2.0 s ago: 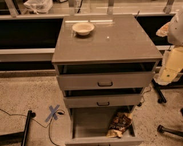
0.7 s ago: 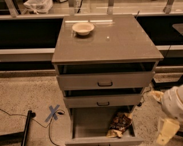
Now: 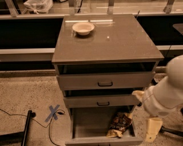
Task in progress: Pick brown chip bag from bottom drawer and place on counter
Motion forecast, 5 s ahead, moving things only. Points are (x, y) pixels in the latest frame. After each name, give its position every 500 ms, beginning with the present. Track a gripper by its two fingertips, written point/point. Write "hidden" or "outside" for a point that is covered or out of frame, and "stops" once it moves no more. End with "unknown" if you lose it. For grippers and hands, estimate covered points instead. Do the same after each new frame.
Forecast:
robot gripper with yellow fingers: (132, 93)/(148, 141) (132, 101)/(157, 145) (131, 105)/(157, 145) (138, 99)/(158, 136) (138, 100)/(157, 134) (133, 104)/(153, 135) (125, 111)/(147, 136) (124, 116)/(146, 140) (123, 117)/(143, 138) (121, 117)/(139, 135) (120, 117)/(136, 133)

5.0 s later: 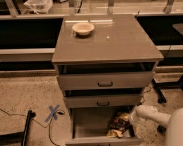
brown chip bag: (119, 125) (119, 125) (119, 125) (119, 125) (119, 125) (120, 125) (124, 123) (130, 122) (132, 121) (134, 120) (132, 116)
robot gripper with yellow fingers: (120, 117)/(136, 133) (118, 119)/(131, 133) (117, 121)/(126, 132) (117, 123)/(123, 130) (119, 123)/(123, 129) (121, 122)/(124, 128) (124, 120)/(126, 125) (129, 120)/(131, 124) (131, 120)/(132, 124) (132, 121)/(134, 124) (130, 116)/(132, 119)

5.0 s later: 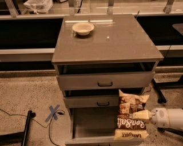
brown chip bag: (132, 116) (133, 106) (139, 88) (136, 70) (134, 50) (128, 37) (126, 33) (126, 28) (127, 27) (128, 28) (129, 32)
robot gripper with yellow fingers: (130, 116)/(132, 119) (131, 106)/(133, 110) (137, 88)/(139, 92) (135, 69)/(137, 74) (133, 47)/(137, 53) (127, 34)/(131, 40) (125, 29)/(129, 35) (125, 24)/(129, 31) (127, 24)/(131, 30) (129, 25)/(133, 31) (130, 21)/(135, 34)

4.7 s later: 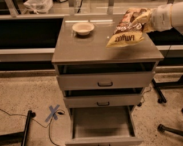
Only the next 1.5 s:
brown chip bag: (129, 29) (129, 34) (128, 38) (128, 42)
robot gripper with yellow fingers: (130, 25)/(133, 31) (131, 19)/(136, 36) (131, 13)/(139, 42) (131, 9)/(141, 46)

